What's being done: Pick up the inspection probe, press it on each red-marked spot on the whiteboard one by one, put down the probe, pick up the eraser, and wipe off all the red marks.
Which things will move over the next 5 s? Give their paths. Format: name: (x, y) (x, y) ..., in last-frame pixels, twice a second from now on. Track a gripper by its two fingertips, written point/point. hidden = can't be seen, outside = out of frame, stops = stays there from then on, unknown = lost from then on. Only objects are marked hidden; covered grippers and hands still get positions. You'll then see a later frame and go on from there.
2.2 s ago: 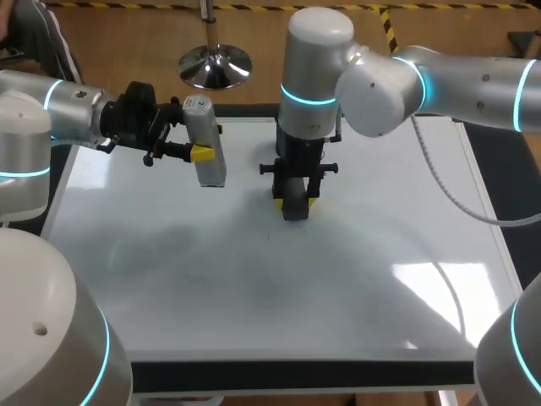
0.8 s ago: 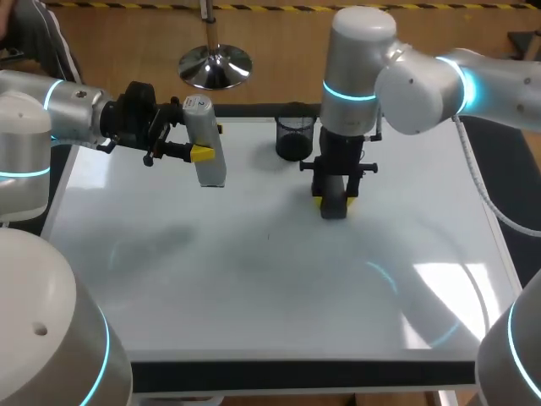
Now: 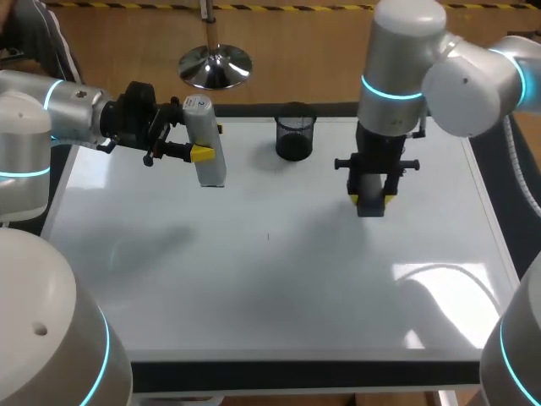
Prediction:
dark grey whiteboard eraser: (369, 191) (399, 200) (422, 210) (432, 218) (436, 223) stops
robot's right gripper: (356, 204)/(379, 204) (386, 212)/(409, 213) (409, 222)/(432, 222) (419, 231)/(442, 231) (423, 236)/(445, 237) (418, 234)/(452, 235) (415, 224)/(458, 226) (414, 208)/(458, 212) (415, 204)/(460, 208) stops

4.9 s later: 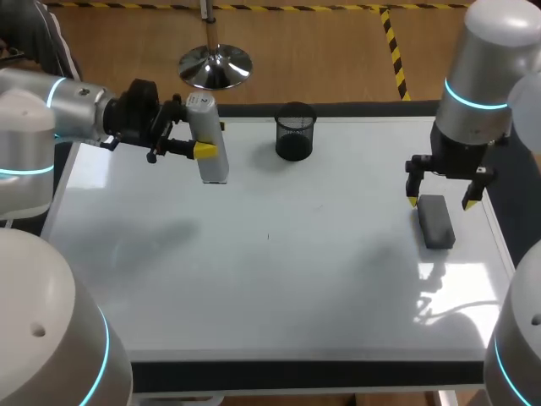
light grey inspection probe: (208, 137) (223, 124) (239, 110) (254, 96) (266, 75) (276, 63) (283, 60) (289, 62) (293, 65) (295, 69) (296, 73)
robot's left gripper: (224, 125)/(217, 145) (240, 113)/(233, 133) (255, 105)/(249, 123) (271, 87)/(263, 104) (284, 65)/(275, 82) (294, 52)/(283, 68) (301, 49)/(291, 65) (307, 54)/(299, 70) (310, 56)/(302, 72) (313, 60)/(305, 76) (313, 63)/(305, 78)

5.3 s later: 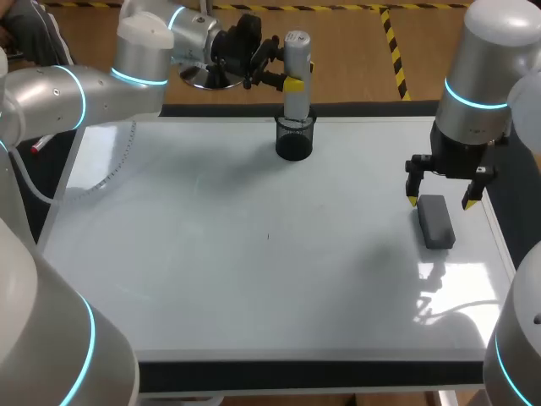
light grey inspection probe: (297, 75) (296, 80) (298, 86) (297, 90) (295, 96) (294, 101) (293, 104) stops
robot's left gripper: (313, 67)/(305, 82) (312, 71)/(304, 85) (314, 78)/(306, 92) (312, 83)/(305, 97) (313, 89)/(305, 103) (310, 95)/(303, 108) (307, 99)/(300, 111) (308, 101)/(301, 114) (309, 102)/(302, 115) (309, 99)/(302, 112) (309, 89)/(297, 109)

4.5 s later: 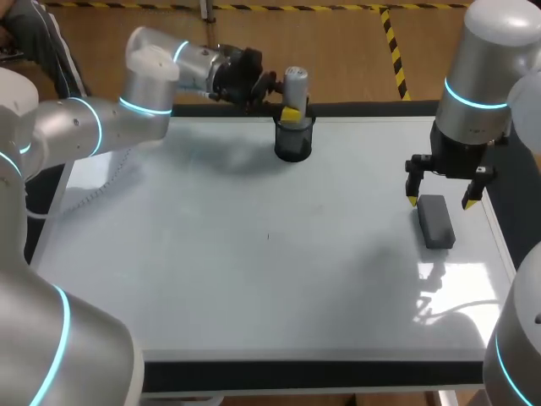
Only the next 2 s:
robot's left gripper: (309, 99)/(302, 112) (309, 89)/(297, 109) (307, 80)/(295, 102) (302, 76)/(290, 98) (294, 76)/(282, 98)

